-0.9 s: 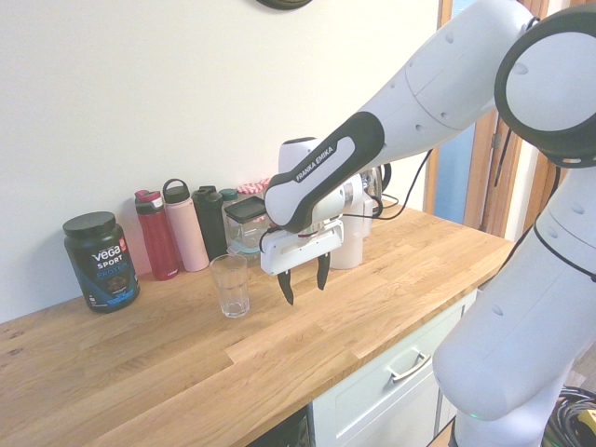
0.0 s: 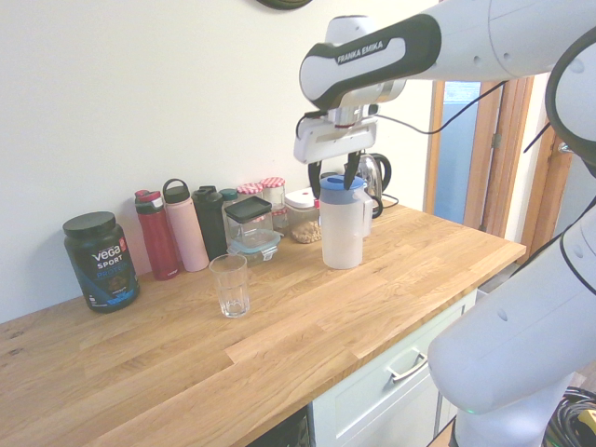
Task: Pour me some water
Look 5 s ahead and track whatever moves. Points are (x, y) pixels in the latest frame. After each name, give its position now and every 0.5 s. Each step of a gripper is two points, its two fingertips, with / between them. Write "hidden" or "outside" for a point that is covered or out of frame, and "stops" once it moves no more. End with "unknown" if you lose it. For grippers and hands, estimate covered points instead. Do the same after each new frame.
translucent pitcher with blue lid: (344, 223) (344, 223) (344, 223) (344, 223) (343, 222) (343, 221) (337, 217) (307, 212) (278, 227) (272, 238) (273, 238)
robot gripper: (318, 198)/(347, 189) (355, 195)/(380, 191) (353, 211)/(377, 202) (350, 217)/(373, 206) (354, 217)/(369, 207) (359, 213)/(364, 209) (355, 208)/(361, 203) (329, 198)/(333, 194) (299, 206)/(303, 202) (285, 214)/(288, 211) (279, 215)/(282, 212)

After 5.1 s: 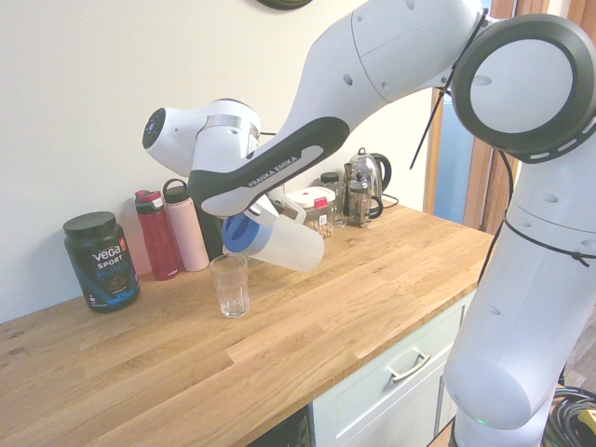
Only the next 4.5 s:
translucent pitcher with blue lid: (274, 237) (272, 241) (272, 243) (277, 227) (319, 210) (340, 205) (351, 207) (352, 211) (352, 215) (353, 219)
robot gripper: (278, 215)/(281, 211) (276, 218)/(278, 214) (275, 219)/(277, 215) (291, 201)/(295, 198) (341, 191)/(346, 187) (363, 194)/(368, 190) (372, 201)/(378, 197) (370, 205)/(380, 197) (369, 208)/(381, 197) (367, 211)/(383, 197)

